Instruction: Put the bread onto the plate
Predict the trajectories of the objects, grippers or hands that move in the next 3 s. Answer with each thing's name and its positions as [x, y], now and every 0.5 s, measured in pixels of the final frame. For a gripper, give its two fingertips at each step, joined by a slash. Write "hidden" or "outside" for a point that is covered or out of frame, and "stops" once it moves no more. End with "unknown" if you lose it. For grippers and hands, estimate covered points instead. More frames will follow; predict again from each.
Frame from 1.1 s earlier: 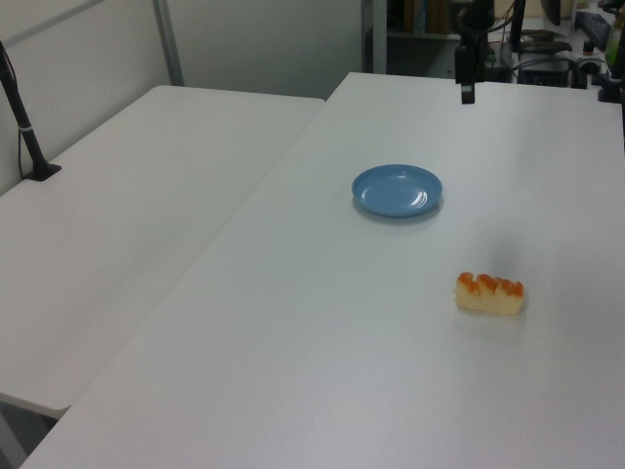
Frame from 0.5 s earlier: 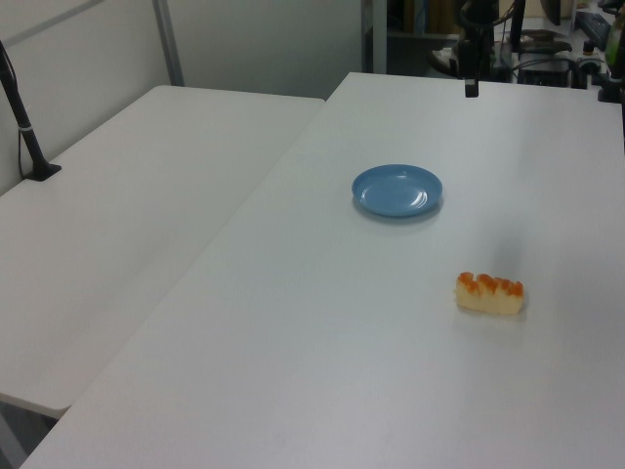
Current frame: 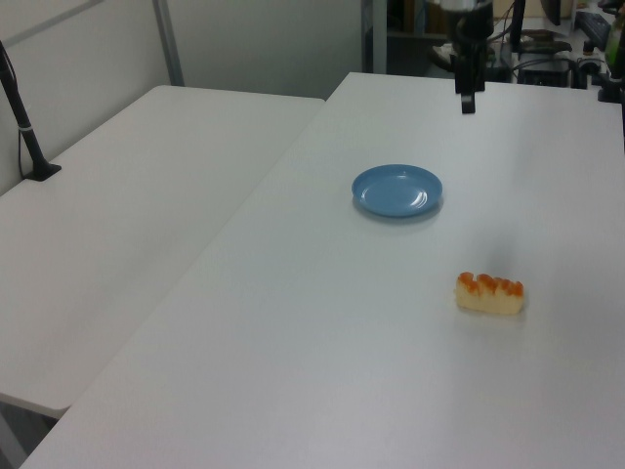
bread with orange top: [489, 294] [489, 294] [489, 295] [481, 282] [447, 202] [409, 169] [391, 188]
gripper: [477, 98]/[468, 119] [468, 196]/[469, 225] [490, 272]/[494, 307] [497, 290]/[499, 308] [450, 187]/[449, 197] [417, 168]/[414, 177] [397, 184]/[387, 205]

